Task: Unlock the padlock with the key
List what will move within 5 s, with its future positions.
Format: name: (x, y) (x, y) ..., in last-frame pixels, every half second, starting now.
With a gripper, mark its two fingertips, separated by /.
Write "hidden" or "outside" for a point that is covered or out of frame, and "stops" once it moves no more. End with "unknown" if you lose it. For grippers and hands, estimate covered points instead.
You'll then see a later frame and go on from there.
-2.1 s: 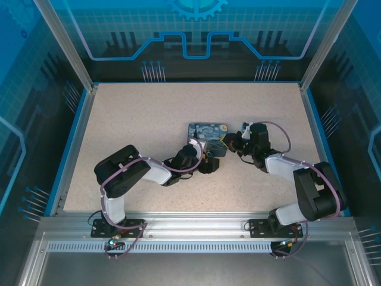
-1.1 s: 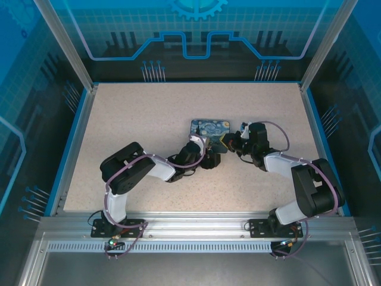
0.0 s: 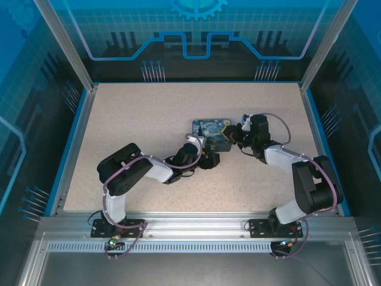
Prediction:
blue Starry Night tin box: (212, 135) (213, 134) (213, 132) (213, 130) (213, 127) (213, 126) stops
robot's left gripper: (206, 154)/(218, 156) (204, 152)/(217, 156) (206, 150)/(220, 155) (209, 149)/(223, 153) (215, 144)/(228, 146) (212, 142)/(224, 142) (211, 142)/(222, 140) (213, 139)/(224, 137) (213, 140)/(222, 137) (213, 141)/(220, 138) (211, 140)/(217, 138)
robot's right gripper: (222, 131)/(222, 131) (229, 125)/(229, 126) (228, 127)/(228, 127) (228, 126)/(228, 126) stops

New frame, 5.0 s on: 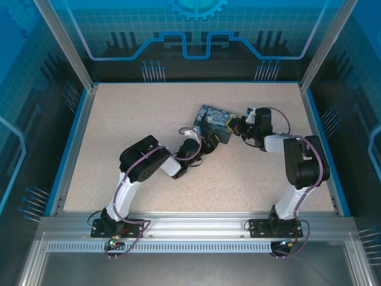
blue Starry Night tin box: (215, 124) (215, 124) (215, 124) (215, 124) (215, 124) (213, 128) (209, 134) stops
robot's left gripper: (211, 140)/(217, 138) (210, 140)/(215, 138) (211, 140)/(216, 138) (211, 141)/(215, 139) (213, 140)/(214, 140) (211, 142)/(211, 142) (203, 147)/(203, 146) (197, 150)/(197, 149) (203, 147)/(203, 146) (205, 138)/(205, 137) (205, 135)/(206, 134)
robot's right gripper: (227, 124)/(227, 124) (227, 124)/(227, 124) (227, 124)/(227, 124) (227, 124)/(227, 124) (227, 124)/(227, 124) (229, 121)/(229, 121) (229, 131)/(229, 131) (211, 158)/(211, 158) (214, 152)/(214, 152) (218, 144)/(218, 144) (217, 145)/(217, 145)

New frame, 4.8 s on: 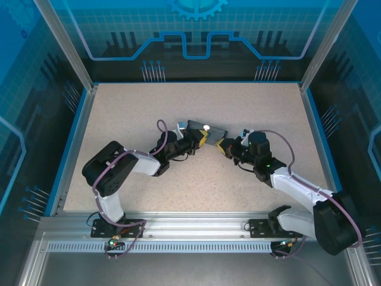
robot's right gripper: (218, 143)/(218, 143) (215, 146)/(215, 146) (214, 143)/(214, 143) (212, 140)/(212, 140) (212, 140)/(212, 140) (213, 139)/(213, 139) (212, 138)/(212, 138) (210, 136)/(210, 136) (208, 134)/(208, 134) (207, 132)/(207, 132) (206, 126)/(211, 136)

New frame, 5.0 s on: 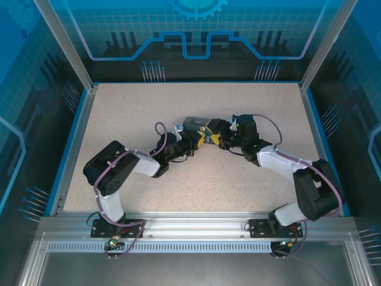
blue Starry Night tin box: (203, 131) (202, 130) (202, 130) (203, 130) (203, 130) (203, 130) (202, 129) (201, 130) (200, 130) (196, 125) (193, 122)
small blue padlock: (202, 133) (201, 139) (201, 140) (201, 140) hidden hidden (200, 139) (199, 141) (199, 146) (199, 142) (199, 139)
small silver key: (208, 138) (206, 143) hidden hidden hidden hidden (205, 144) (204, 146) (202, 152) (201, 148) (201, 146)
robot's left gripper: (203, 136)/(203, 135) (202, 141)/(202, 140) (202, 142)/(203, 141) (203, 142)/(204, 141) (204, 140)/(204, 139) (203, 140)/(203, 139) (203, 139)/(203, 138) (201, 144)/(202, 143) (199, 153)/(201, 150) (192, 164)/(199, 157) (186, 148)/(194, 141)
robot's right gripper: (207, 125)/(211, 136) (212, 125)/(220, 128) (206, 142)/(212, 139) (206, 146)/(212, 143) (206, 144)/(212, 141) (207, 143)/(208, 142) (207, 142)/(208, 142) (207, 144)/(215, 144) (205, 144)/(213, 146) (202, 134)/(211, 137) (203, 126)/(211, 129)

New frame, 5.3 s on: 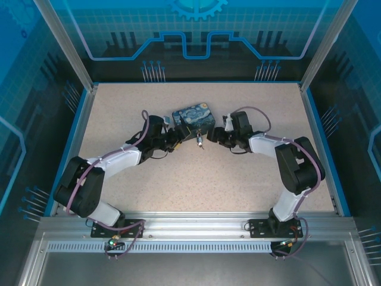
blue Starry Night tin box: (193, 122) (193, 122) (193, 122) (194, 122) (194, 122) (194, 122) (195, 124) (196, 127) stops
small blue padlock: (199, 139) (200, 139) (200, 139) (200, 139) hidden hidden (201, 140) (203, 142) (205, 141) (207, 140) (208, 138)
robot's left gripper: (181, 142)/(189, 133) (175, 138)/(185, 129) (171, 135)/(182, 123) (169, 135)/(180, 122) (168, 134)/(179, 121) (168, 134)/(179, 121) (162, 133)/(176, 121) (163, 129)/(179, 121) (166, 137)/(185, 131) (168, 138)/(186, 134) (169, 138)/(188, 134)
robot's right gripper: (207, 136)/(215, 139) (201, 141)/(208, 144) (199, 141)/(205, 143) (197, 141)/(203, 142) (196, 141)/(201, 142) (198, 142)/(199, 142) (201, 144)/(201, 144) (203, 146)/(203, 146) (204, 146)/(205, 146) (204, 142)/(205, 143) (206, 140)/(206, 140)

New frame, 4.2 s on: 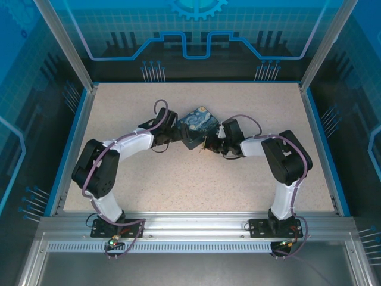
small blue padlock: (206, 141) (207, 139) (208, 137) (210, 135) (212, 134) (213, 137) (213, 147) (213, 157) (216, 162) (224, 162) (229, 161)
small silver key: (202, 149) (204, 146) (205, 143) (207, 141) (209, 140) (211, 143) (211, 154) (211, 165) (214, 171) (221, 170) (226, 169)
robot's left gripper: (167, 138)/(185, 133) (168, 138)/(187, 134) (170, 138)/(188, 134) (171, 137)/(189, 133) (171, 137)/(190, 133) (171, 137)/(190, 133) (169, 137)/(188, 132) (164, 132)/(184, 127) (160, 137)/(179, 132) (158, 136)/(178, 131) (141, 130)/(163, 128)
robot's right gripper: (205, 145)/(205, 145) (205, 142)/(206, 142) (206, 139)/(206, 140) (207, 137)/(208, 138) (210, 138)/(211, 139) (214, 135)/(215, 135) (219, 148)/(219, 148) (209, 165)/(210, 165) (218, 163)/(222, 166) (236, 154)/(250, 163) (255, 137)/(272, 148)

